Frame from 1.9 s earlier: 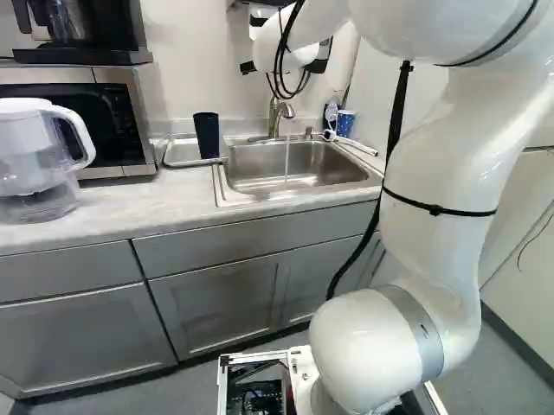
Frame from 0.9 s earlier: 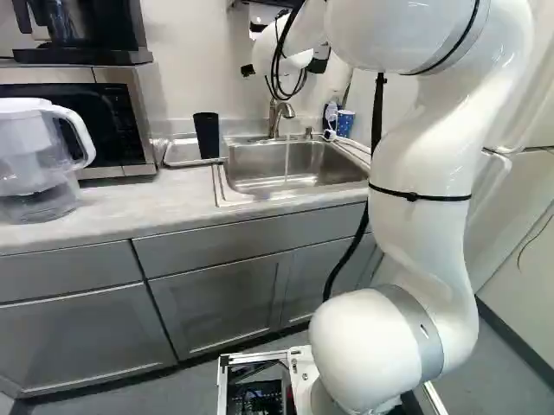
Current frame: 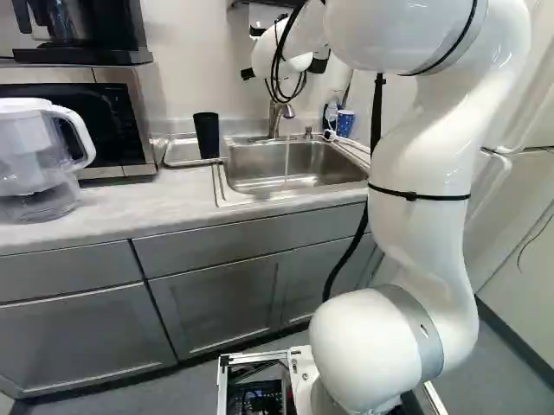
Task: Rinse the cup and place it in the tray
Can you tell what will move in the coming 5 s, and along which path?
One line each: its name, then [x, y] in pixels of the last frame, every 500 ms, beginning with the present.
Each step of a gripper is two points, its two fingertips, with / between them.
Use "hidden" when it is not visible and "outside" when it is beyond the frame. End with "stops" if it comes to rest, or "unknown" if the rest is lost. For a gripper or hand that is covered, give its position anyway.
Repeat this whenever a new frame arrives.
black gripper with red tips: [252, 76]/[291, 78] [252, 77]/[291, 79] [252, 77]/[291, 79] [252, 78]/[291, 79] [252, 79]/[292, 81] [251, 82]/[293, 83] [250, 85]/[293, 85] [250, 86]/[293, 86] [247, 86]/[291, 86] [240, 86]/[286, 87] [238, 95]/[286, 95]

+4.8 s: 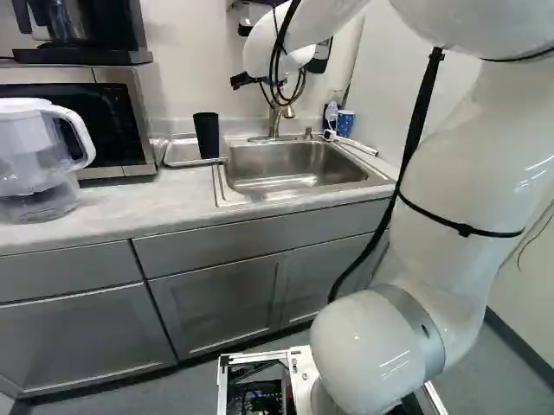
black gripper with red tips: [237, 89]/[285, 90] [239, 103]/[287, 104] [241, 118]/[290, 117] [251, 133]/[297, 128] [268, 143]/[310, 136] [280, 147]/[322, 141] stops

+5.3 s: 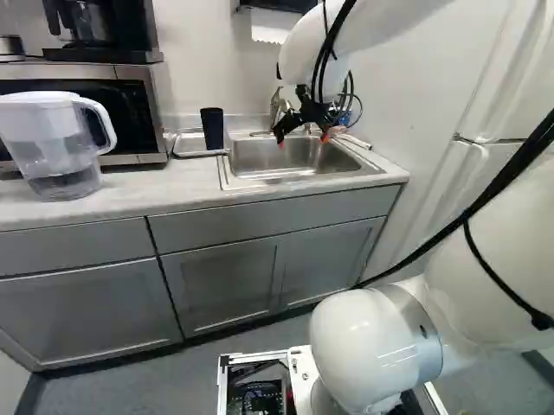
black gripper with red tips: [281, 147]/[323, 141] [281, 147]/[323, 141] [281, 147]/[323, 141] [281, 147]/[323, 141] [281, 147]/[323, 141] [281, 148]/[323, 143] [279, 153]/[321, 151] [277, 158]/[319, 160] [275, 163]/[317, 171] [276, 172]/[315, 191] [278, 181]/[315, 210]

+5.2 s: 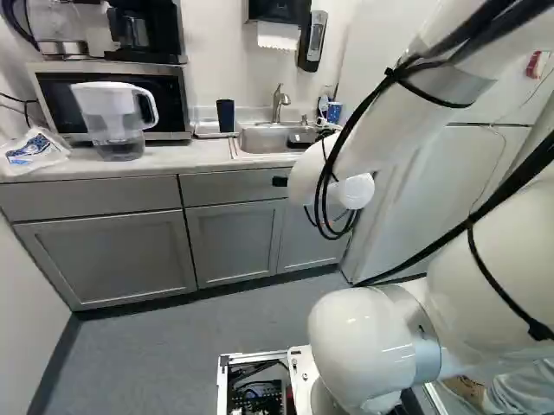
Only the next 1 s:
black gripper with red tips: [280, 185]/[314, 217] [282, 192]/[316, 230] [285, 197]/[318, 239]

